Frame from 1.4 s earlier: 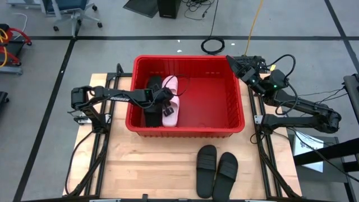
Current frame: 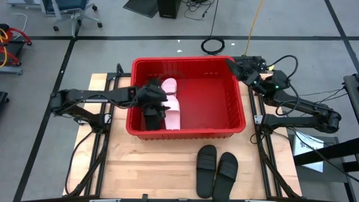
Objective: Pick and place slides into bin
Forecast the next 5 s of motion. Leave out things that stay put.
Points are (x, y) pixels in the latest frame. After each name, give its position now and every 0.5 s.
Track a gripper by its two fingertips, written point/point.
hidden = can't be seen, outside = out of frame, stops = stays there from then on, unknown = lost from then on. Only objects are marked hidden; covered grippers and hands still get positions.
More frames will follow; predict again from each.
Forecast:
black slide sandal: (206, 171) (206, 171) (206, 171) (206, 171) (206, 171) (206, 171) (206, 171) (206, 171) (205, 170) (203, 166) (200, 162)
robot's left gripper: (168, 101)/(171, 108) (176, 98)/(176, 106) (175, 110)/(172, 120) (173, 123)/(173, 134) (189, 152)/(189, 164) (201, 172)/(201, 183) (204, 179)/(203, 190) (205, 171)/(205, 180) (205, 166)/(205, 175) (201, 156)/(201, 164) (199, 149)/(200, 156)
robot's right gripper: (229, 60)/(227, 59) (245, 58)/(241, 56) (249, 80)/(243, 76) (250, 97)/(243, 92) (255, 123)/(247, 118) (254, 138)/(246, 133) (257, 143)/(249, 138) (255, 143)/(247, 138) (252, 145)/(244, 140) (251, 146)/(243, 141) (250, 147)/(242, 142)

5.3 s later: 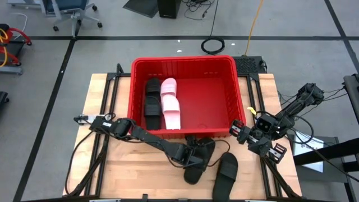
black slide sandal: (199, 161) (201, 173) (200, 180) (197, 180) (194, 180) (188, 166) (182, 131) (178, 99) (179, 84) (185, 80) (190, 86)
robot's left gripper: (200, 143)/(201, 150) (205, 157)/(205, 157) (203, 171)/(203, 171) (203, 169)/(203, 170) (202, 168)/(202, 168) (196, 148)/(196, 149) (184, 109)/(184, 110) (177, 76)/(177, 76) (172, 61)/(172, 61) (182, 63)/(182, 64) (188, 72)/(188, 73)
robot's right gripper: (249, 146)/(241, 141) (247, 144)/(240, 139) (247, 144)/(240, 139) (247, 144)/(239, 139) (250, 141)/(242, 136) (244, 126)/(237, 121) (233, 102)/(229, 97) (229, 85)/(226, 81) (231, 77)/(229, 73) (240, 67)/(238, 64) (237, 69)/(236, 66)

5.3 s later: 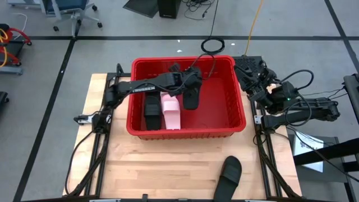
black slide sandal: (192, 88) (191, 88) (190, 88) (189, 88) (187, 88) (187, 90) (187, 91) (187, 92) (187, 94) stops
robot's left gripper: (187, 74)/(187, 75) (187, 78)/(187, 79) (186, 83)/(187, 83) (184, 77)/(185, 77) (182, 79)/(183, 79) (181, 85)/(182, 86) (180, 83)/(183, 87) (182, 81)/(186, 85) (181, 82)/(184, 88) (181, 86)/(186, 93) (186, 87)/(190, 94)

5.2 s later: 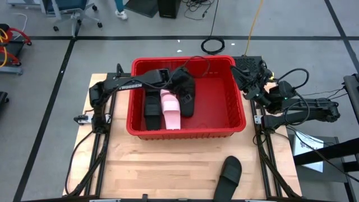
black slide sandal: (228, 180) (228, 180) (228, 180) (228, 180) (228, 180) (228, 180) (226, 180) (228, 175) (227, 173) (220, 172) (218, 171)
robot's left gripper: (187, 87)/(191, 95) (190, 101)/(193, 110) (189, 122)/(190, 134) (181, 111)/(184, 123) (176, 115)/(180, 126) (175, 116)/(178, 127) (171, 119)/(173, 131) stops
robot's right gripper: (233, 68)/(232, 66) (236, 66)/(234, 64) (243, 73)/(237, 70) (262, 103)/(253, 97) (260, 178)/(248, 172) outside (223, 186)/(225, 181) (231, 177)/(234, 173) (226, 180)/(230, 176) (208, 172)/(211, 169) (199, 173)/(202, 171)

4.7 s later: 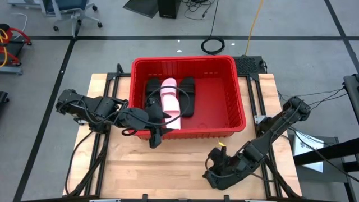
black slide sandal: (218, 171) (218, 171) (225, 176) (226, 176) (227, 176) (227, 176) (227, 176) (228, 174) stops
robot's right gripper: (203, 177)/(206, 174) (204, 172)/(207, 169) (230, 176)/(235, 172) (234, 173)/(239, 171) (235, 171)/(240, 168) (233, 170)/(238, 167) (234, 172)/(239, 170) (235, 169)/(239, 166) (236, 167)/(240, 164) (238, 169)/(242, 166) (246, 167)/(251, 165)

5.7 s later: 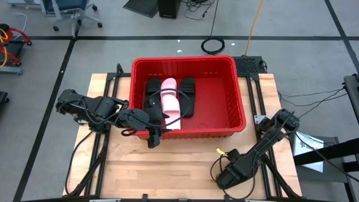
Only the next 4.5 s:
black slide sandal: (229, 171) (200, 160) (187, 113) (190, 97) (195, 102) (199, 108) (192, 109) stops
robot's left gripper: (170, 118)/(172, 130) (154, 109)/(154, 122) (138, 98)/(138, 111) (135, 81)/(139, 93) (130, 59)/(138, 67) (127, 54)/(136, 61) (130, 57)/(138, 65) stops
robot's right gripper: (245, 171)/(245, 171) (199, 160)/(199, 160) (189, 98)/(189, 98) (200, 83)/(200, 83) (205, 90)/(205, 90) (199, 98)/(199, 98) (191, 101)/(191, 101) (191, 102)/(191, 102) (189, 106)/(189, 105) (187, 108)/(189, 103)

